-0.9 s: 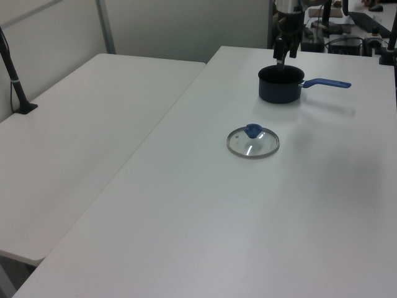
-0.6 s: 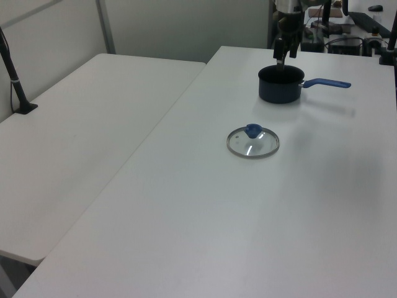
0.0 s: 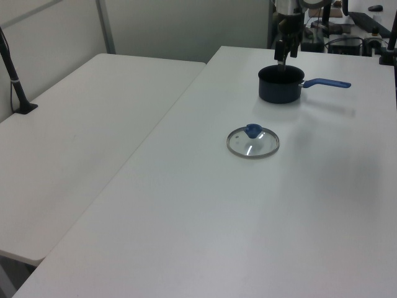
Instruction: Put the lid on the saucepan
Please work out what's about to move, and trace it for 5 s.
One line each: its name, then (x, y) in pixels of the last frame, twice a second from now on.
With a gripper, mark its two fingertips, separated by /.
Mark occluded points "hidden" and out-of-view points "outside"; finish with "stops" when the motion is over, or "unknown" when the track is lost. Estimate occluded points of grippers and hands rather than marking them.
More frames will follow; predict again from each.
glass lid with blue knob: (253, 141) (253, 141) (253, 141) (253, 141) (251, 141) (254, 114) (263, 86) (275, 70) (281, 69) (283, 72) (283, 73)
gripper: (293, 59)/(282, 71) (283, 82)/(274, 96) (264, 110)/(253, 124) (256, 129)/(245, 143) (253, 133)/(245, 143) (252, 114)/(244, 122) (267, 74)/(257, 81) (280, 60)/(269, 66) (286, 61)/(276, 67) (287, 64)/(278, 70) (287, 65)/(277, 70)

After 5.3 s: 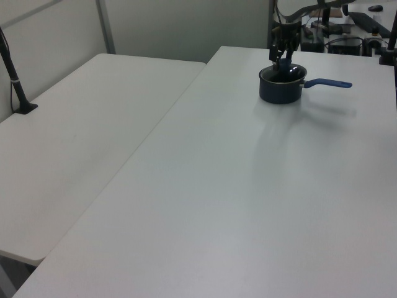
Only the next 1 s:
gripper: (288, 64)/(277, 71) (288, 49)/(275, 57) (287, 54)/(276, 64)

